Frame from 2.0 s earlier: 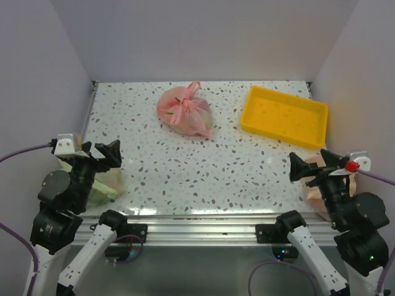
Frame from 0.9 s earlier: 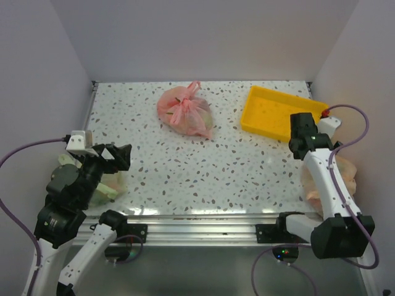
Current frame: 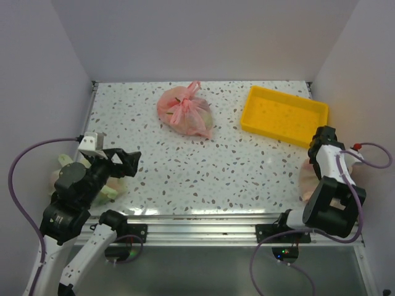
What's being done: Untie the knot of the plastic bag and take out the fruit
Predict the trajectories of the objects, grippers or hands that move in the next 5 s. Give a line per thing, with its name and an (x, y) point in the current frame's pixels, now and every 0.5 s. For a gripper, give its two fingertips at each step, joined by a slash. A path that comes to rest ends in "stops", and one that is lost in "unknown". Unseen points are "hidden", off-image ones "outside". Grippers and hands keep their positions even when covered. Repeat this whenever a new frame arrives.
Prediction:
orange plastic bag: (326, 184) (302, 180) (249, 170) (206, 172) (202, 170) (202, 166) (202, 166) (207, 162) (205, 161) (200, 162) (197, 162)
red round fruit: hidden hidden (243, 182) (209, 186) (206, 186) (207, 186) (208, 186) (213, 180) (209, 176) stops
robot's left gripper: (117, 148)/(140, 151) (126, 150)/(148, 152) (134, 151)/(155, 153) (137, 156)/(157, 157) (150, 160)/(167, 161) (167, 158)/(181, 159) (189, 161)/(195, 162) (187, 151)/(187, 151) (173, 147)/(173, 147) (173, 148)/(173, 148) (169, 150)/(169, 150)
robot's right gripper: (325, 177)/(327, 182) (295, 166)/(295, 166) (233, 157)/(233, 157) (181, 167)/(185, 166) (183, 152)/(198, 146) (204, 166)/(218, 162) (207, 164)/(211, 163) (230, 153)/(231, 153) (228, 150)/(241, 147) (197, 158)/(209, 147) (203, 154)/(209, 149)

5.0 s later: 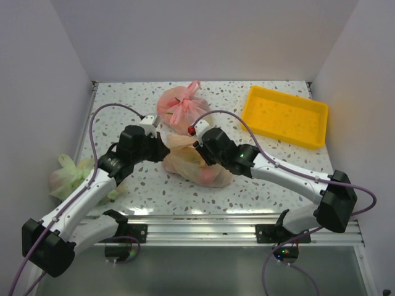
orange plastic bag: (197, 162) (196, 162) (199, 158) (201, 160) (188, 140) (188, 158) (186, 158) stops
red round fruit: (207, 176) (206, 176) (202, 177) (204, 179) (194, 165) hidden hidden hidden hidden hidden hidden
robot's left gripper: (169, 150)/(169, 150) (168, 150)/(168, 150) (160, 149)/(160, 149) (162, 147)/(162, 147) (149, 141)/(149, 141) (147, 158)/(165, 157) (166, 136)/(183, 147) (165, 141)/(177, 146) (165, 132)/(165, 132) (160, 139)/(160, 139) (158, 137)/(158, 137)
robot's right gripper: (204, 153)/(209, 148) (203, 154)/(203, 153) (228, 141)/(228, 141) (228, 141)/(228, 141) (218, 131)/(218, 131) (217, 159)/(217, 159) (216, 156)/(217, 156) (217, 156)/(217, 156) (221, 150)/(221, 150) (205, 144)/(227, 140) (200, 149)/(222, 148)

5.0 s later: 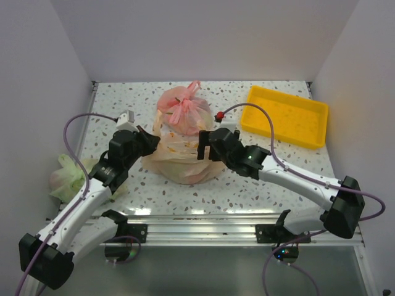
orange plastic bag: (184, 158) (185, 157) (187, 157) (186, 156) (186, 158) (186, 158) (186, 158) (187, 160) (189, 161) (190, 156) (193, 163)
dark red grapes: hidden hidden hidden hidden (197, 149) (196, 149) (196, 149) (201, 154) (204, 156) (195, 151) (204, 160)
robot's left gripper: (159, 137)/(159, 137) (155, 139)/(155, 139) (149, 128)/(166, 121) (151, 142)/(170, 134) (157, 147)/(176, 139) (153, 155)/(170, 146) (152, 153)/(169, 143) (150, 163)/(163, 155) (150, 170)/(157, 166) (154, 135)/(154, 135) (156, 165)/(156, 165)
robot's right gripper: (199, 148)/(221, 147) (216, 159)/(233, 161) (224, 151)/(224, 151) (215, 145)/(215, 145) (212, 147)/(213, 147) (211, 146)/(212, 146) (211, 147)/(211, 147) (216, 150)/(217, 150) (225, 154)/(225, 155) (222, 134)/(222, 134) (230, 163)/(231, 163)

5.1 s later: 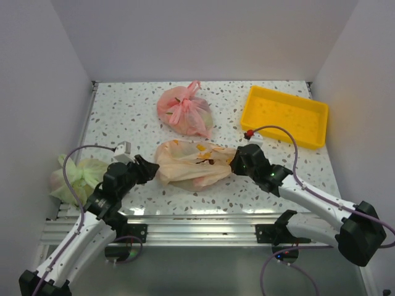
orange plastic bag: (194, 165) (191, 165) (191, 165) (191, 162) (188, 149) (188, 150) (188, 153) (190, 157) (192, 155) (192, 154) (191, 152)
dark red grapes: (206, 162) (206, 159) (206, 159) (202, 157) hidden (189, 143) hidden hidden hidden hidden (204, 146)
robot's left gripper: (151, 167)/(159, 165) (170, 129)/(187, 141) (188, 142)/(199, 157) (188, 139)/(188, 139) (158, 124)/(158, 124) (166, 129)/(166, 129) (162, 127)/(162, 127) (146, 125)/(146, 125) (148, 121)/(167, 120) (168, 124)/(187, 131) (169, 123)/(187, 133)
robot's right gripper: (231, 163)/(234, 164) (222, 160)/(241, 163) (217, 159)/(232, 165) (219, 166)/(221, 167) (220, 130)/(221, 130) (197, 137)/(216, 141) (201, 153)/(220, 158) (229, 171)/(247, 175) (219, 144)/(238, 139) (211, 145)/(226, 139) (216, 133)/(216, 133)

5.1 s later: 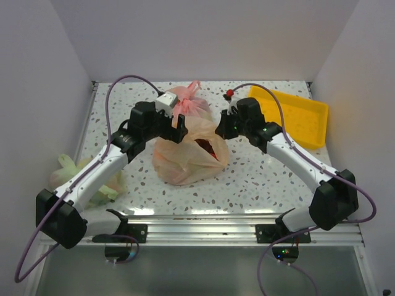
orange plastic bag: (190, 152) (190, 155) (191, 157) (191, 157) (192, 159) stops
red round fruit: (211, 158) hidden hidden hidden hidden (210, 165) (211, 164) (212, 163) (211, 161) (205, 155) (197, 132)
robot's left gripper: (170, 122)/(187, 130) (173, 152)/(187, 157) (164, 175)/(178, 179) (164, 173)/(179, 176) (167, 171)/(181, 175) (166, 178)/(181, 182) (166, 175)/(182, 179) (167, 174)/(183, 179) (168, 175)/(184, 179) (169, 170)/(185, 174) (171, 162)/(188, 166)
robot's right gripper: (216, 131)/(216, 131) (219, 128)/(219, 128) (228, 132)/(228, 132) (218, 121)/(232, 122) (195, 158)/(207, 155) (211, 180)/(222, 179) (200, 160)/(214, 156) (206, 163)/(220, 159) (202, 163)/(217, 159) (198, 156)/(211, 151) (191, 139)/(201, 132)

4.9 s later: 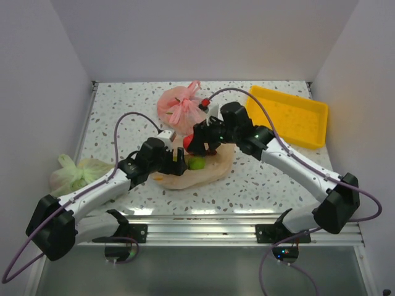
red round fruit: (191, 143) (236, 106) (258, 108) (259, 113) hidden (260, 115) (261, 115) (261, 115) (260, 114) hidden (260, 114)
green round fruit: (196, 163) (196, 163) (196, 163) (196, 163) (196, 163) (196, 163) (195, 163) (194, 159) (197, 148) (213, 117) hidden
robot's left gripper: (170, 163)/(187, 167) (173, 158)/(190, 164) (160, 158)/(179, 160) (152, 159)/(173, 158) (151, 160)/(172, 159) (152, 164)/(173, 164) (153, 174)/(173, 174) (153, 176)/(173, 176) (154, 172)/(174, 172) (155, 166)/(175, 167) (152, 162)/(173, 160)
robot's right gripper: (189, 147)/(199, 140) (241, 95)/(256, 95) (252, 110)/(265, 114) (247, 103)/(265, 109) (192, 143)/(207, 131) (187, 172)/(199, 163) (187, 164)/(201, 157) (189, 167)/(199, 161) (192, 157)/(203, 150) (217, 114)/(232, 110) (263, 97)/(276, 103)

